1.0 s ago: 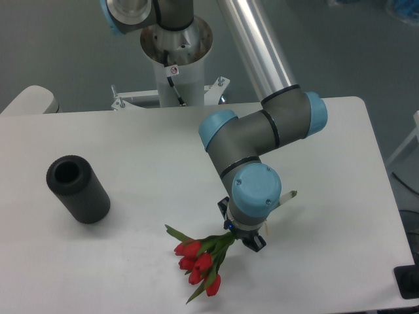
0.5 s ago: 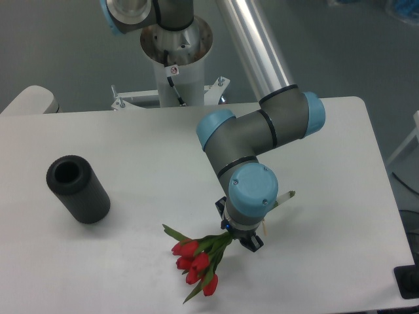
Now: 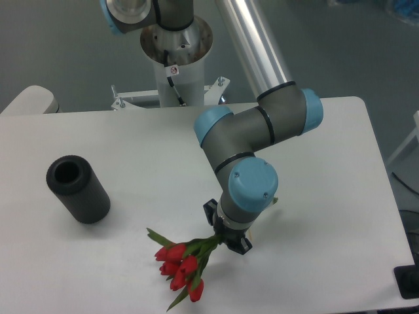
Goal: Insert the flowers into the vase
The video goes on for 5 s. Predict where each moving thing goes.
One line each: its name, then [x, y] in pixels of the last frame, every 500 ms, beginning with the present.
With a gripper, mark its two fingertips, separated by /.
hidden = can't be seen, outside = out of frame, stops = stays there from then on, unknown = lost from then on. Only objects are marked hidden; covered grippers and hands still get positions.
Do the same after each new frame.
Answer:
red tulip bouquet: [198, 253] [164, 262] [105, 252] [60, 220] [39, 183] [19, 145] [14, 148] [21, 159] [31, 172] [41, 178] [57, 175]
gripper: [222, 240]/[217, 234] [195, 246]/[190, 240] [136, 240]/[132, 234] [92, 217]/[88, 211] [54, 178]/[50, 172] [30, 155]/[27, 148] [22, 163]/[19, 155] [30, 175]/[27, 165] [47, 179]/[42, 166] [55, 185]/[49, 169] [78, 193]/[64, 160]

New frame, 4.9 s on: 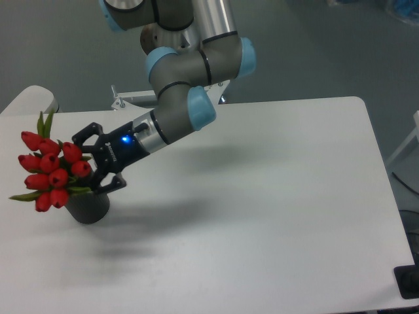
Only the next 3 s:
gripper: [73, 192]/[61, 161] [104, 197]/[85, 161] [150, 202]/[125, 168] [208, 229]/[178, 198] [253, 237]/[220, 211] [271, 235]/[244, 208] [270, 234]/[250, 203]

